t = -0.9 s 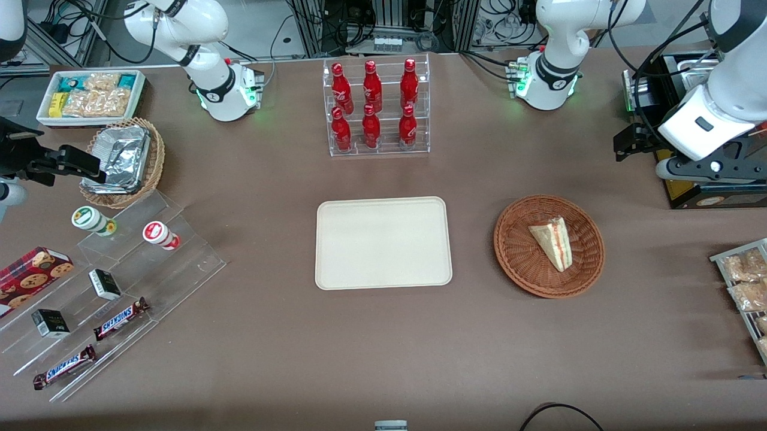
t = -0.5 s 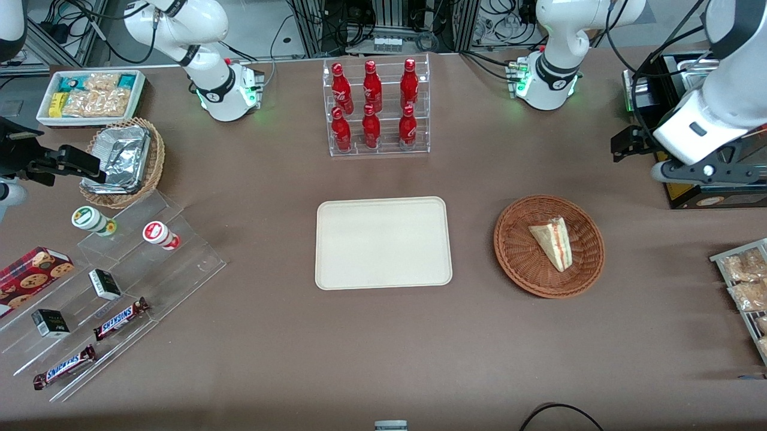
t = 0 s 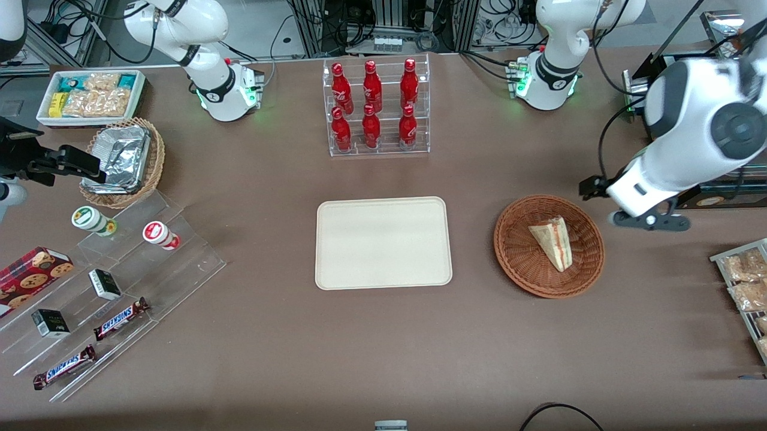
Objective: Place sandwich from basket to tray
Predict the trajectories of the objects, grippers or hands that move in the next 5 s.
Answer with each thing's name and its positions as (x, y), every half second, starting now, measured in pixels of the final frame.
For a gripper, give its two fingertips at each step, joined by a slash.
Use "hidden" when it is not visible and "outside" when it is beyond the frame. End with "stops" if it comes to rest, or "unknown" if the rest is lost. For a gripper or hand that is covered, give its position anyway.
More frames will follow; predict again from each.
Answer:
triangular sandwich: (552, 242) (552, 242) (552, 242) (552, 242) (557, 245) (536, 252) (465, 253) (403, 249) (382, 245) stops
gripper: (587, 196)/(629, 199) (562, 220)/(598, 215) (555, 238)/(580, 218) (541, 238)/(566, 218) (546, 235)/(559, 226) (544, 236)/(550, 234) (459, 237)/(464, 236) (399, 231)/(404, 231) (379, 229)/(384, 228) (372, 233)/(390, 230) (372, 233)/(405, 227)

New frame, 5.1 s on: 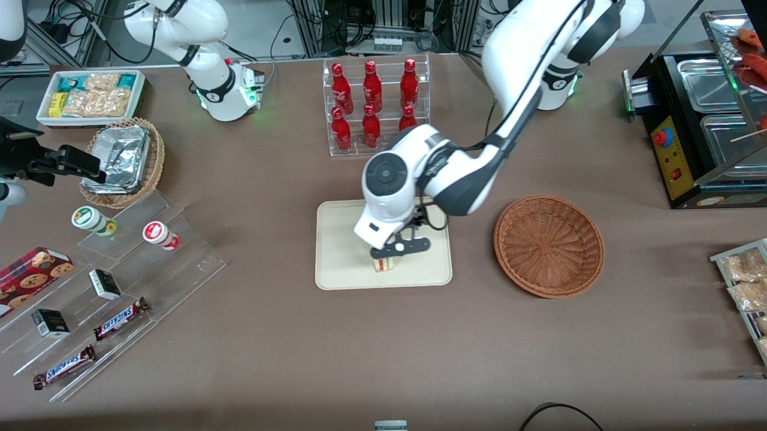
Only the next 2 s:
gripper: (379, 233)/(414, 227) (438, 245)/(475, 238) (508, 239)/(549, 236) (563, 210)/(606, 212) (620, 179)/(667, 184)

